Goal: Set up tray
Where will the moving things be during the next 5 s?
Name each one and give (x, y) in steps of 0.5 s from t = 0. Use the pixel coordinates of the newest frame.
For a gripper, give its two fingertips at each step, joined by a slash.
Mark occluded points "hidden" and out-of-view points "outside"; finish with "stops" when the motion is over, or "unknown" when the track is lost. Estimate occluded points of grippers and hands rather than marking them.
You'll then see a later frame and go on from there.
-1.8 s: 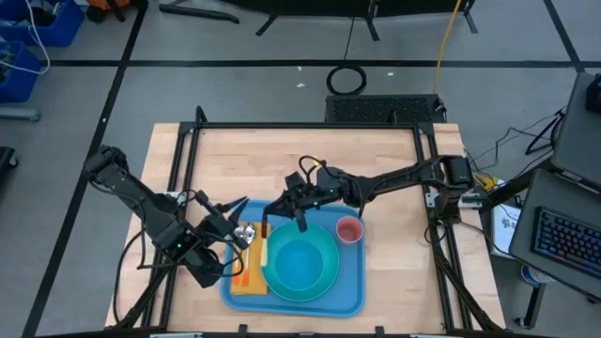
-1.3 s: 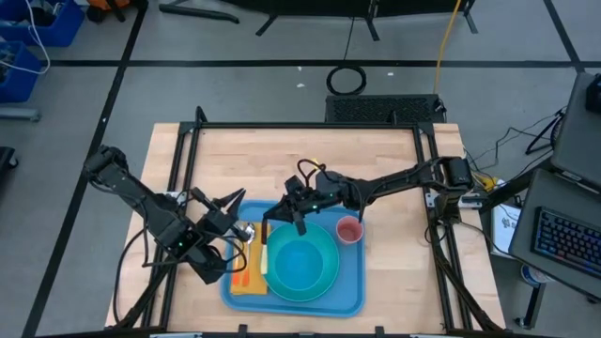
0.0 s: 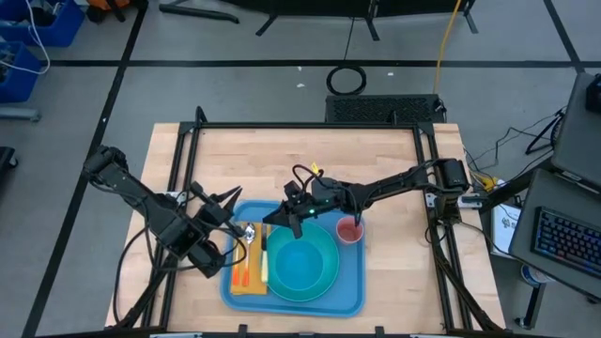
knife with cream handle: (264, 253) (260, 249) (253, 260) stops
robot's right gripper: (263, 220)/(263, 220) (262, 220)/(262, 220) (249, 232)/(249, 232) (250, 229)/(250, 229) (251, 229)/(251, 229) (253, 230)/(253, 230) (254, 227)/(254, 227) stops

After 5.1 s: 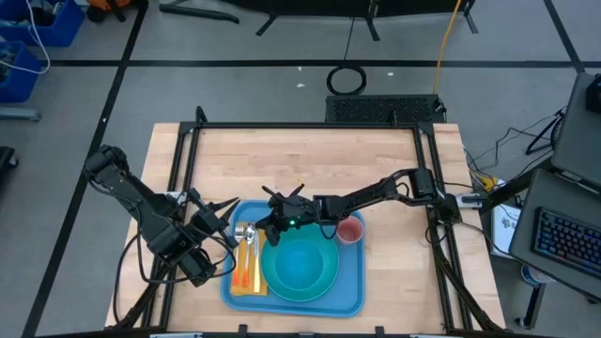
robot's left gripper: (239, 197)/(240, 199) (239, 197)/(240, 199) (239, 197)/(240, 199) (239, 197)/(240, 199) (239, 197)/(240, 199) (239, 198)/(241, 200) (239, 198)/(241, 200) (239, 200)/(241, 201) (240, 199)/(241, 201) (257, 224)/(257, 224) (275, 268)/(275, 269)
robot's right gripper: (256, 225)/(256, 224) (256, 226)/(258, 222) (255, 227)/(258, 222) (255, 226)/(259, 220) (250, 227)/(253, 220) (250, 229)/(251, 229) (257, 225)/(257, 225) (295, 216)/(295, 216) (336, 210)/(336, 210) (358, 211)/(358, 211) (363, 220)/(363, 220)

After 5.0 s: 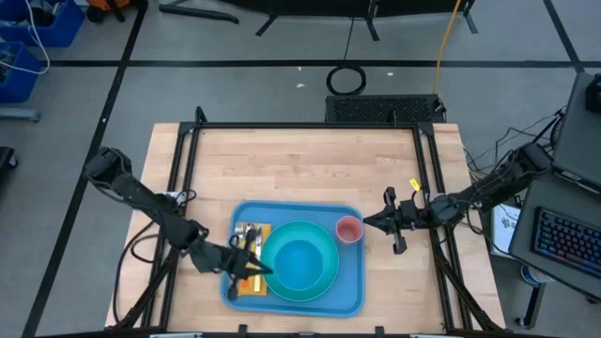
robot's left gripper: (275, 268)/(275, 269) (243, 264)/(243, 264) (229, 244)/(229, 245) (223, 234)/(223, 235) (215, 229)/(215, 229) stops
robot's right gripper: (363, 220)/(363, 220) (365, 228)/(365, 228) (373, 221)/(373, 221) (379, 218)/(379, 218) (381, 214)/(381, 214) stops

